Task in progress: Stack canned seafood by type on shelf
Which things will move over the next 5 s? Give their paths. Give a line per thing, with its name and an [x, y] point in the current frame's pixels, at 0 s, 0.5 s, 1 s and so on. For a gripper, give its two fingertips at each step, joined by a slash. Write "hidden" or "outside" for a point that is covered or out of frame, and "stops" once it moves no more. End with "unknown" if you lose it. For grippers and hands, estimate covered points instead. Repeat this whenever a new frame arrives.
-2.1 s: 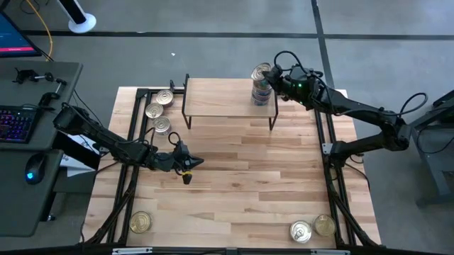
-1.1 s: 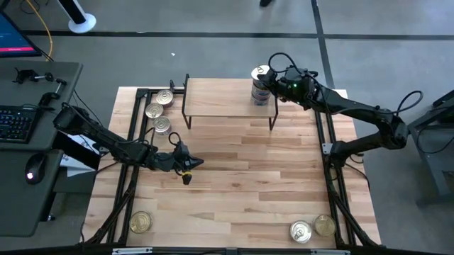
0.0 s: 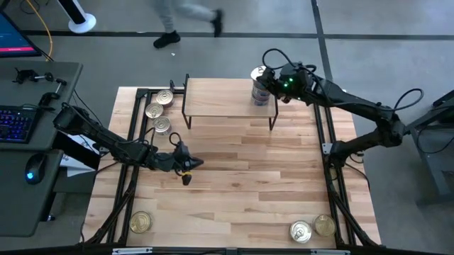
silver pull-tab can: [300, 232] [300, 232] [300, 232] [300, 232] [300, 232] [298, 231] [278, 217] [235, 174] [228, 172] [221, 170] [216, 169]
robot's left gripper: [203, 163]/[203, 163] [203, 164]/[203, 164] [203, 164]/[203, 164] [203, 166]/[203, 166] [204, 163]/[204, 163] [204, 165]/[204, 165] [205, 172]/[205, 172] [205, 173]/[205, 173] [210, 169]/[210, 169] [210, 168]/[210, 168] [206, 169]/[206, 169]
robot's right gripper: [257, 78]/[265, 86] [261, 78]/[269, 85] [262, 83]/[271, 90] [259, 135]/[269, 132] [296, 224]/[305, 219] [305, 238]/[305, 238] [273, 215]/[273, 215] [227, 174]/[227, 174] [239, 174]/[239, 174] [230, 172]/[230, 172] [219, 173]/[219, 173]

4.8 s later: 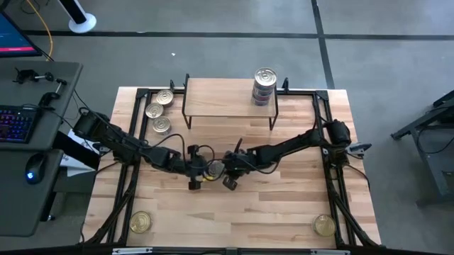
robot's left gripper: [208, 169]/[208, 169] [205, 171]/[205, 171] [189, 171]/[189, 171] [187, 176]/[187, 176] [189, 175]/[189, 175] [206, 170]/[206, 170] [213, 180]/[213, 180] [206, 184]/[206, 184] [196, 180]/[196, 180] stops
robot's right gripper: [224, 172]/[224, 172] [215, 172]/[215, 172] [208, 168]/[210, 166] [210, 168]/[219, 164] [212, 166]/[222, 163] [216, 167]/[226, 164] [220, 170]/[230, 166] [218, 179]/[223, 169] [215, 175]/[219, 164] [212, 176]/[217, 166] [211, 174]/[216, 164]

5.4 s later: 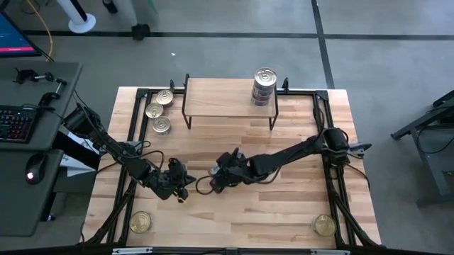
silver pull-tab can: [219, 173] [220, 175] [222, 176] [226, 152] [229, 126] [233, 101] [235, 104] [238, 106] [240, 106] [241, 103] [242, 97]
robot's left gripper: [195, 180]/[195, 180] [197, 177]/[197, 177] [198, 174]/[198, 174] [191, 169]/[191, 169] [192, 147]/[192, 147] [205, 139]/[205, 139] [206, 138]/[206, 138] [205, 130]/[205, 130] [202, 132]/[202, 132] [201, 130]/[201, 130] [198, 135]/[198, 135]
robot's right gripper: [214, 175]/[221, 167] [216, 176]/[223, 168] [218, 182]/[224, 172] [221, 167]/[225, 160] [228, 109]/[235, 109] [230, 101]/[236, 104] [233, 101]/[246, 107] [233, 110]/[247, 110] [226, 119]/[227, 119] [233, 113]/[233, 113] [238, 106]/[238, 106]

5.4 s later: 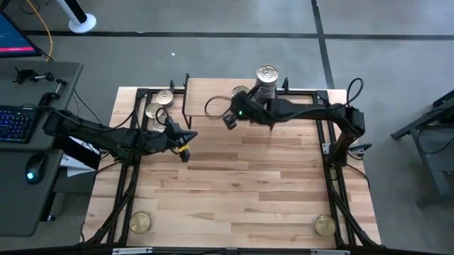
gold can: [323, 225] [323, 225] [323, 225] [323, 225] [323, 225] [323, 225] [323, 225] [316, 222] [269, 201] [214, 174] [213, 174]
robot's left gripper: [197, 133]/[197, 133] [197, 133]/[197, 133] [197, 133]/[197, 133] [197, 133]/[197, 133] [186, 130]/[186, 130] [191, 158]/[191, 158] [202, 187]/[202, 187] [211, 205]/[211, 205] [203, 186]/[203, 186] [202, 176]/[202, 176] [206, 173]/[206, 173]
robot's right gripper: [235, 108]/[235, 108] [222, 100]/[222, 100] [229, 93]/[229, 93] [234, 93]/[234, 93] [213, 144]/[213, 144] [278, 223]/[278, 223] [324, 231]/[324, 231] [321, 229]/[321, 229] [244, 195]/[244, 195] [241, 189]/[241, 189] [236, 180]/[236, 180]

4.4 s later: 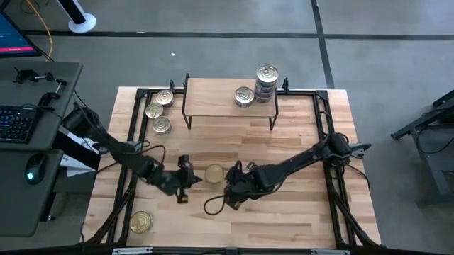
gold can: [214, 174] [213, 174] [213, 173] [211, 175] [207, 179] [205, 179] [204, 178] [205, 178] [204, 179] [203, 181] [199, 178]
robot's left gripper: [202, 180]/[202, 180] [205, 173]/[205, 173] [211, 173]/[211, 173] [208, 175]/[208, 175] [207, 176]/[207, 176] [207, 174]/[207, 174] [197, 180]/[197, 180] [199, 178]/[199, 178] [197, 182]/[197, 182] stops
robot's right gripper: [235, 185]/[235, 185] [236, 184]/[236, 184] [228, 171]/[228, 171] [222, 172]/[222, 172] [216, 180]/[216, 180] [208, 176]/[208, 176] [220, 177]/[220, 177] [221, 178]/[221, 178] [217, 177]/[217, 177] [214, 181]/[214, 181] [204, 179]/[204, 179]

